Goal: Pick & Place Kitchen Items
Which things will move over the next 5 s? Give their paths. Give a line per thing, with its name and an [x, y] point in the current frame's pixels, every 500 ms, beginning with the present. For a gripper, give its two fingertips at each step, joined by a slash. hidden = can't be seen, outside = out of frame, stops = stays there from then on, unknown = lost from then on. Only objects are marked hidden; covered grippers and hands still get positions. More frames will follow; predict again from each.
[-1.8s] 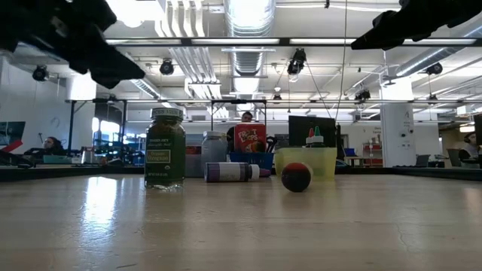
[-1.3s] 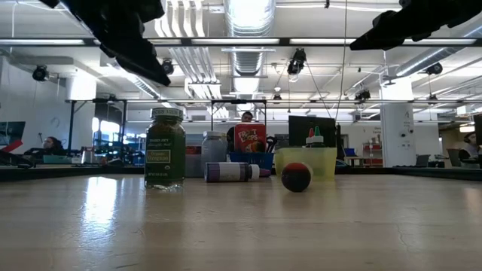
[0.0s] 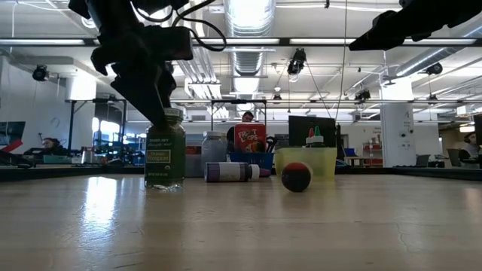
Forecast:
green oregano jar: [165, 148] [166, 148] [166, 148] [174, 137] [188, 120] [199, 110] [206, 127] [213, 144] [217, 152] stops
robot's left gripper: [173, 124]/[166, 122] [173, 127]/[166, 126] [173, 127]/[165, 126] [180, 107]/[177, 105] [196, 81]/[204, 79] [191, 98]/[200, 97] [203, 119]/[211, 120] [209, 137]/[217, 139] stops

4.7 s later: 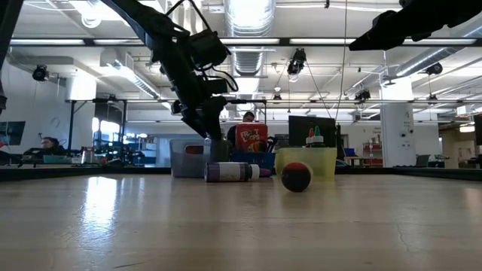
robot's left gripper: [208, 136]/[218, 138] [207, 134]/[218, 138] [194, 96]/[207, 93] [182, 68]/[187, 51] [131, 42]/[116, 15] outside outside [133, 90]/[115, 83] [219, 109]/[226, 104] [243, 139]/[249, 141] [241, 157]/[249, 160]

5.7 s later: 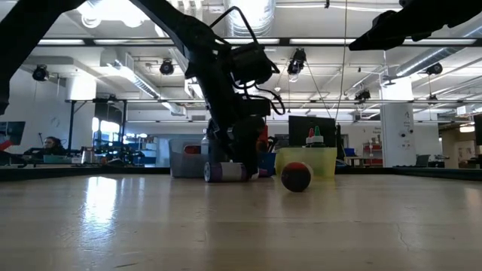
purple squeeze bottle: [234, 172] [233, 172] [233, 172] [234, 172] [233, 172] [233, 172] [257, 140] [281, 108] [306, 75] [303, 76] [299, 90]
robot's left gripper: [243, 166]/[253, 169] [244, 169]/[251, 172] [249, 170]/[253, 171] [249, 173]/[254, 173] [217, 164]/[220, 162] [206, 180]/[207, 181] [211, 179]/[212, 180] [246, 155]/[249, 154] [293, 101]/[298, 96] [296, 93]/[302, 87] [287, 112]/[291, 106]
robot's right gripper: [367, 39]/[349, 49] [367, 39]/[349, 49] [367, 39]/[349, 49] [367, 39]/[349, 49] [367, 39]/[349, 49] [367, 39]/[349, 49] [367, 39]/[349, 49] [357, 37]/[339, 19] [354, 20]/[341, 34] outside/[339, 20] [338, 33]/[340, 51]

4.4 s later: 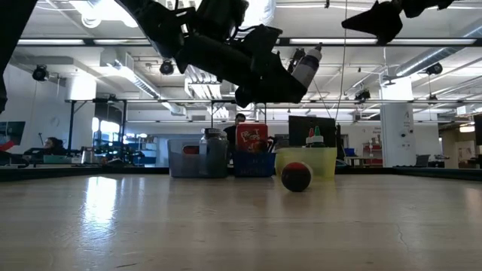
purple squeeze bottle: [304, 72] [299, 92] [300, 84] [304, 77] [307, 70] [309, 65] [310, 62] [310, 62] [310, 68] [315, 92] [314, 109]
robot's left gripper: [297, 91]/[302, 85] [287, 112]/[291, 106] [286, 108]/[288, 102] [290, 102]/[292, 96] [299, 84]/[300, 79] [299, 85]/[300, 80] [300, 82]/[302, 77] [300, 82]/[302, 77] [297, 84]/[299, 74] [262, 89]/[267, 81] [261, 87]/[268, 77]
robot's right gripper: outside/[341, 27] [341, 20]/[340, 42] [324, 52]/[327, 69] [322, 44]/[321, 65] [319, 43]/[319, 64] [317, 49]/[318, 62] [316, 48]/[315, 56] [315, 48]/[315, 56] [316, 49]/[315, 56] [321, 75]/[322, 79] [320, 95]/[322, 99]

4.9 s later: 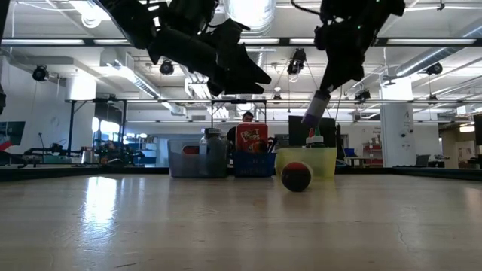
purple squeeze bottle: [317, 105] [300, 125] [297, 133] [294, 146] [292, 153] stops
robot's left gripper: [261, 87]/[268, 78] [259, 91]/[266, 82] [258, 91]/[265, 82] [258, 91]/[265, 82] [258, 91]/[265, 82] [258, 91]/[265, 82] [258, 91]/[265, 81] [256, 95]/[264, 82] [255, 98]/[263, 86] [200, 93]/[201, 80] [65, 17]/outside
robot's right gripper: [322, 89]/[324, 92] [302, 107]/[304, 109] [298, 118]/[300, 119] [294, 134]/[297, 135] [292, 144]/[295, 144] [288, 142]/[294, 143] [289, 112]/[296, 114] [306, 65]/[310, 69] [334, 41]/[336, 46] [340, 43]/[341, 46] [339, 47]/[339, 48]

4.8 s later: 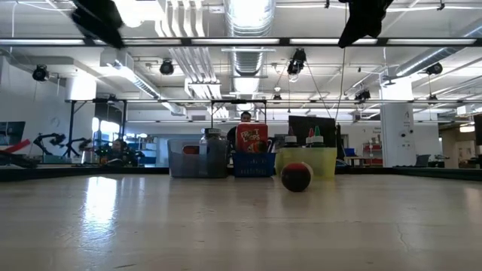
small clear spice jar: hidden hidden hidden hidden hidden hidden hidden hidden hidden [24, 140] [121, 75]
robot's left gripper: [134, 47]/[123, 22] outside outside outside outside outside outside outside outside [9, 133]/outside [120, 57]/[116, 53]

